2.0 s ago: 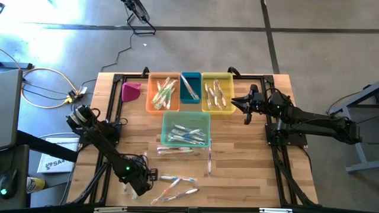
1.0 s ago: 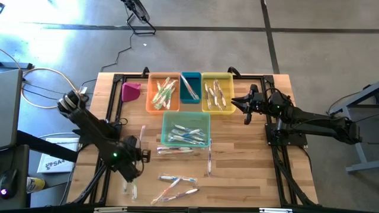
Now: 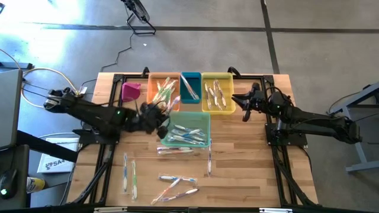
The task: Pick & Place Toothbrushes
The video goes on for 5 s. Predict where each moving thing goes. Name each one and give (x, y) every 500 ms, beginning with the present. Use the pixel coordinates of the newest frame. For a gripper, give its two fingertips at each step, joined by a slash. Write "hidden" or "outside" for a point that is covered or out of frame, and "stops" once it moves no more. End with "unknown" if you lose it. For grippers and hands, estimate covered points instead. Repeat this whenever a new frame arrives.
wrapped purple and white toothbrush: (169, 110) (192, 109) (195, 108) (197, 108) (198, 108) (198, 108) (198, 108) (198, 108) (198, 108) (198, 107) (201, 101)
robot's left gripper: (167, 116)/(167, 116) (190, 111)/(190, 112) (197, 111)/(197, 111) (198, 110)/(198, 110) (198, 110)/(198, 111) (197, 110)/(197, 111) (197, 110)/(197, 111) (198, 106)/(197, 112) (197, 107)/(197, 113) (183, 101)/(183, 108) (159, 98)/(160, 105)
robot's right gripper: (232, 97)/(232, 95) (226, 107)/(226, 105) (217, 107)/(217, 105) (211, 111)/(211, 104) (197, 112)/(197, 105) (195, 111)/(196, 106) (196, 109)/(196, 108) (196, 109)/(196, 109) (195, 109)/(195, 109) (195, 107)/(196, 107) (198, 101)/(198, 101)

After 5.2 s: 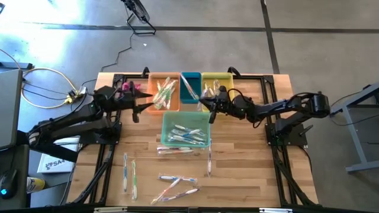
wrapped purple and white toothbrush: (203, 98) (210, 89) (216, 82) (217, 84) (217, 86) stops
robot's right gripper: (199, 99)/(199, 99) (203, 86)/(203, 86) (215, 76)/(215, 76) (216, 81)/(217, 81) (217, 83)/(218, 83) (217, 83)/(221, 82) (208, 81)/(210, 80) (200, 90)/(200, 90) (196, 106)/(196, 106) (195, 112)/(195, 112) (195, 112)/(195, 112)

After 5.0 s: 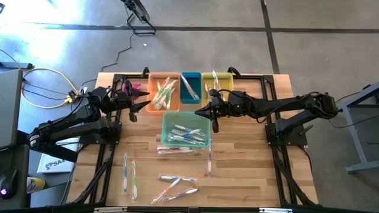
robot's right gripper: (195, 112)/(195, 112) (195, 109)/(195, 109) (195, 114)/(196, 114) (202, 131)/(202, 131) (205, 135)/(205, 135) (205, 133)/(205, 133) (209, 154)/(209, 154) (210, 161)/(210, 161) (208, 167)/(213, 165) (208, 160)/(213, 157) (207, 160)/(212, 157)

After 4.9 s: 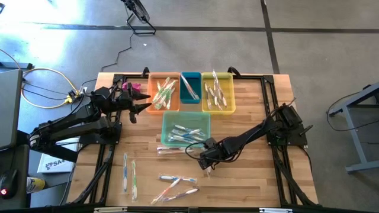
wrapped purple and white toothbrush: (210, 157) (210, 156) (215, 154) (219, 142) (219, 124) (218, 108) (216, 92) stops
robot's right gripper: (207, 160)/(212, 157) (212, 158)/(215, 156) (216, 158)/(217, 158) (228, 148)/(228, 148) (224, 127)/(224, 127) (214, 108)/(214, 107) (216, 90)/(216, 90) (216, 89)/(216, 88) (216, 90)/(216, 90) (214, 91)/(218, 88) (212, 92)/(213, 91)

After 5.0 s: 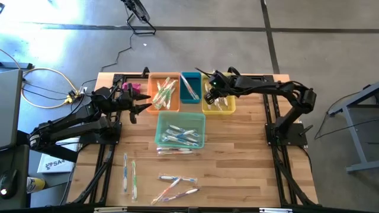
robot's left gripper: (151, 97)/(152, 104) (151, 97)/(152, 104) (151, 97)/(152, 103) (151, 97)/(152, 103) (151, 95)/(152, 102) (151, 96)/(152, 102) (154, 99)/(155, 105) (159, 102)/(160, 108) (164, 110)/(166, 115) (161, 114)/(165, 119) (154, 125)/(160, 128)
robot's right gripper: (212, 92)/(213, 91) (210, 93)/(211, 93) (205, 95)/(205, 95) (196, 109)/(196, 109) (191, 124)/(191, 124) (192, 123)/(192, 123) (201, 115)/(201, 115) (217, 109)/(217, 109) (230, 105)/(230, 105) (228, 106)/(228, 106) (229, 100)/(229, 100)

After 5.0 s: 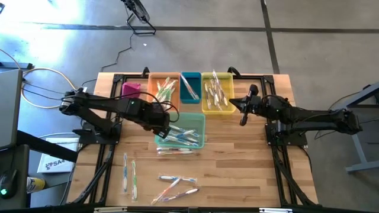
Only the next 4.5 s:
robot's left gripper: (154, 125)/(160, 128) (156, 129)/(161, 134) (159, 134)/(163, 139) (168, 131)/(170, 137) (167, 131)/(169, 138) (154, 124)/(157, 130) (144, 132)/(146, 136) (145, 131)/(149, 133) (143, 140)/(147, 141) (134, 158)/(140, 159)

